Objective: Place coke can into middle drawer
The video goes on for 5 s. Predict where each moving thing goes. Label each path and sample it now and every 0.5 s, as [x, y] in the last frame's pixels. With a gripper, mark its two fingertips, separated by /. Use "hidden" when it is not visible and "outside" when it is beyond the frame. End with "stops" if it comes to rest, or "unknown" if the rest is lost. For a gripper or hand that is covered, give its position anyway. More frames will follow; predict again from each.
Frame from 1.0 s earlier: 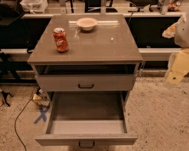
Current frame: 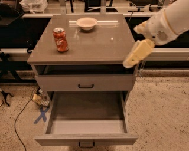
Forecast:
red coke can: [61, 40] [61, 40] [61, 40] [61, 40] [61, 40] [61, 40] [61, 40] [59, 40] [58, 40] [63, 42] [69, 44]
robot gripper: [126, 64]/[136, 29] [108, 53]/[122, 24] [95, 50]/[111, 24] [84, 52]/[102, 27] [68, 50]/[82, 30] [55, 48]/[69, 32] [48, 47]/[60, 33] [48, 43]/[60, 33] [49, 39]/[59, 33] [54, 42]/[64, 35] [60, 44]/[71, 37]

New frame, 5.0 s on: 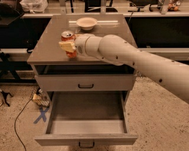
red coke can: [69, 44] [69, 44] [74, 41] [83, 49] [90, 59] [94, 70] [99, 81] [100, 94] [100, 98] [98, 109] [95, 119]
robot gripper: [60, 44]/[71, 37] [59, 44]/[70, 36] [64, 42]/[74, 33] [74, 50]/[84, 40] [81, 61]/[90, 50] [86, 72]/[93, 61] [90, 83]/[96, 73] [92, 96]/[98, 86] [92, 100]/[97, 91] [90, 109]/[95, 101] [88, 119]/[93, 111]

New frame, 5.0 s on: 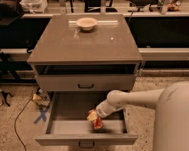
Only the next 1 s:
robot gripper: [88, 119]/[93, 111] [88, 122]/[94, 114] [88, 124]/[94, 112]

